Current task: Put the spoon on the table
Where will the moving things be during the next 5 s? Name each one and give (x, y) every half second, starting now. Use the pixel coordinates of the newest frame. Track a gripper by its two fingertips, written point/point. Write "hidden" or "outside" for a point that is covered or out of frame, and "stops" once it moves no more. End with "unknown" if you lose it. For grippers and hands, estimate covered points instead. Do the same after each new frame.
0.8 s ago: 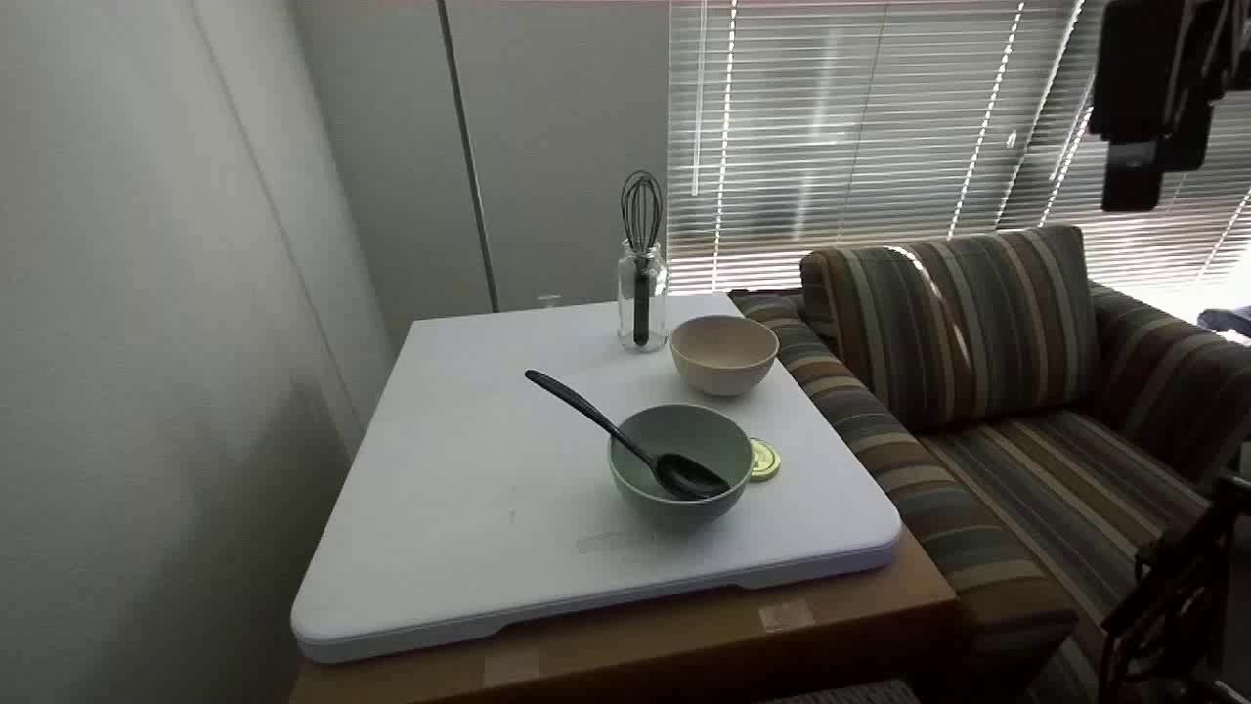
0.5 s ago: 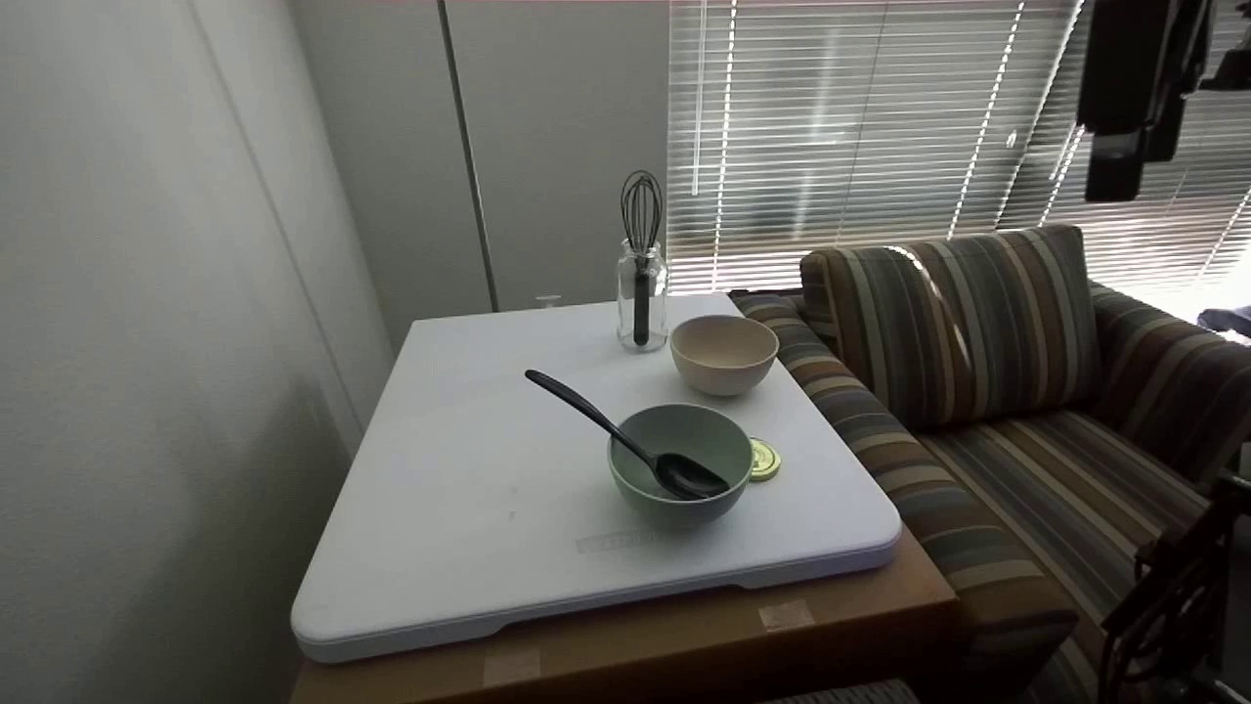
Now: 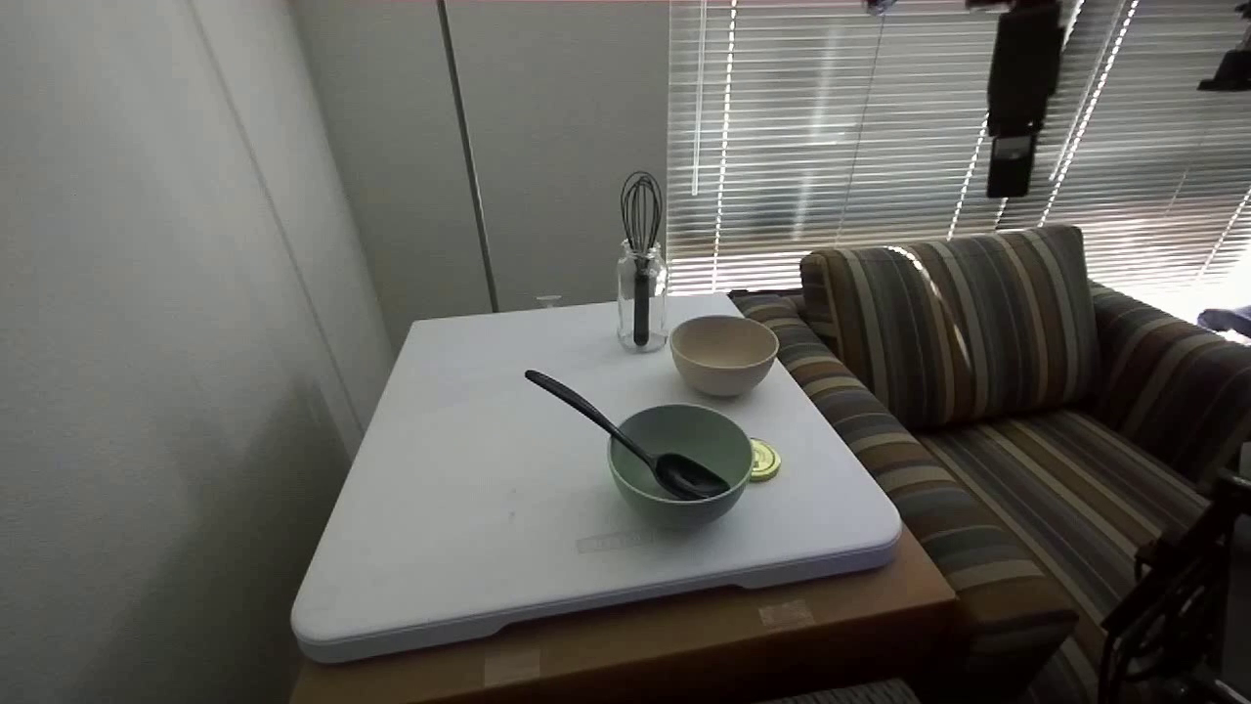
black spoon: (643, 444) (643, 444) (643, 444) (643, 444) (643, 444) (643, 444) (643, 444) (643, 444) (637, 432) (618, 405) (567, 374)
gripper: (1007, 169)/(1003, 190) (868, 250)/(869, 267) (841, 265)/(838, 283) (739, 284)/(735, 311) (641, 349)/(633, 378) (584, 361)/(570, 390) (579, 376)/(566, 403) (574, 411)/(568, 423) (563, 410)/(561, 413) (541, 377)/(539, 379) (485, 322)/(483, 323)

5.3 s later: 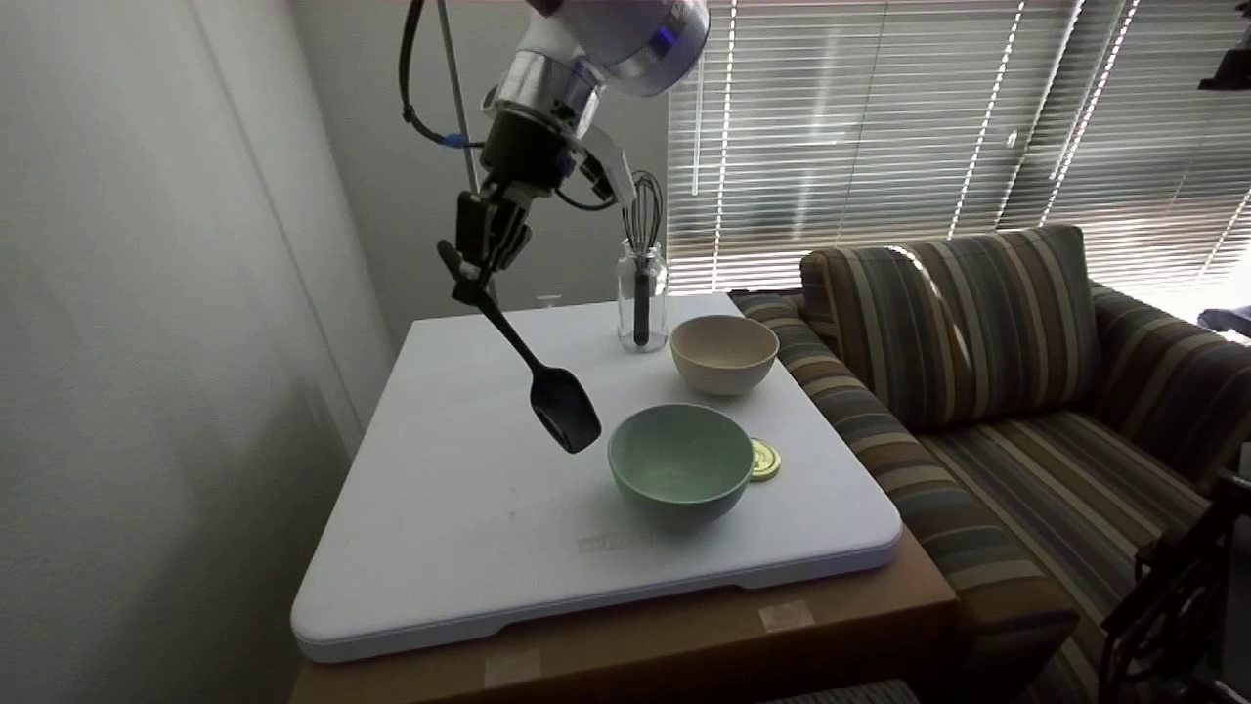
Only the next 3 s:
black spoon: (532, 364) (493, 435) (483, 460) (468, 511) stops
gripper: (469, 302)/(466, 302) (455, 368)/(452, 367) (448, 392)/(445, 391) (461, 383)/(440, 373) (453, 347)/(415, 336) (441, 282)/(403, 286) unknown

